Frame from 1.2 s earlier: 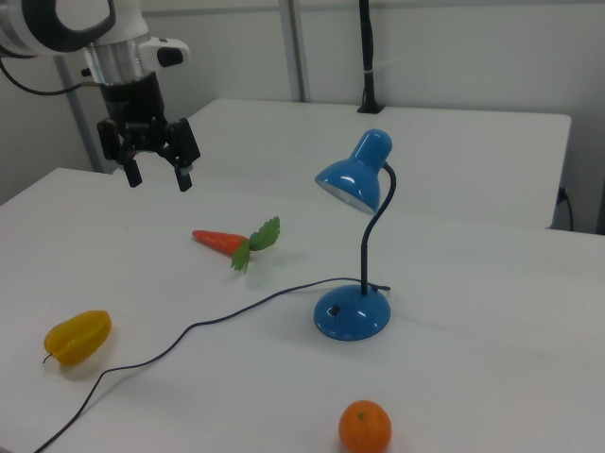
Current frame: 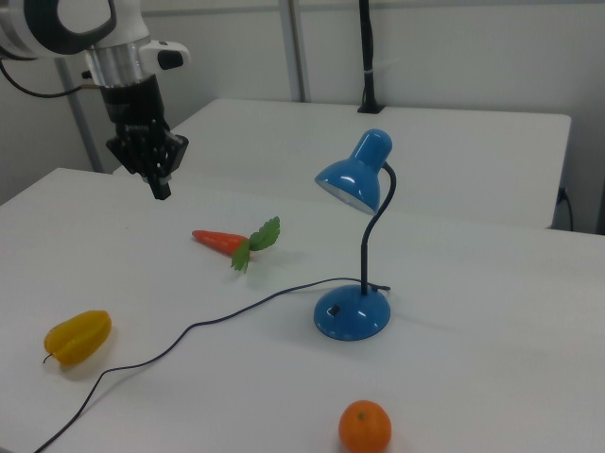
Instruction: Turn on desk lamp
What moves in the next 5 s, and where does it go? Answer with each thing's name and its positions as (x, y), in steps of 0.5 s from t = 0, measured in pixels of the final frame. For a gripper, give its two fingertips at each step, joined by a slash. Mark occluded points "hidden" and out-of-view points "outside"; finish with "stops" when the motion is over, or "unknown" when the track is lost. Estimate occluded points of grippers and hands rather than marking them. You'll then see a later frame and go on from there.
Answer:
black two-finger robot gripper: (158, 197)/(164, 198) (186, 234)/(192, 234) (214, 270)/(219, 269) (243, 301)/(247, 300) (275, 306)/(280, 305) (308, 312)/(313, 311) (325, 311)/(329, 310) (333, 309)/(337, 308) (333, 309)/(337, 308) (293, 305)/(297, 304) (243, 277)/(250, 277)

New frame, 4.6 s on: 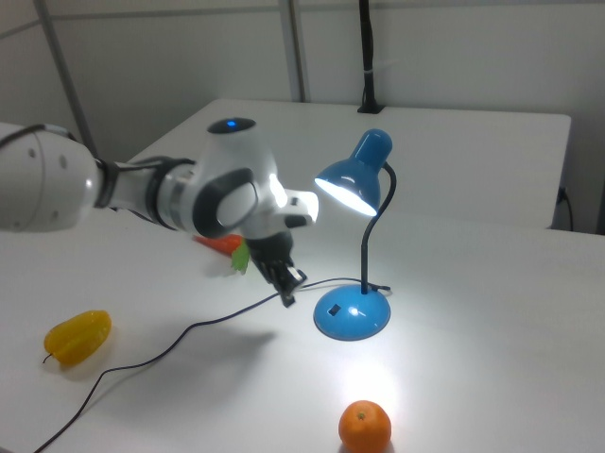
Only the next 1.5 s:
black two-finger robot gripper: (286, 305)/(291, 304) (235, 272)/(242, 272) (184, 239)/(193, 239) (154, 220)/(164, 221)

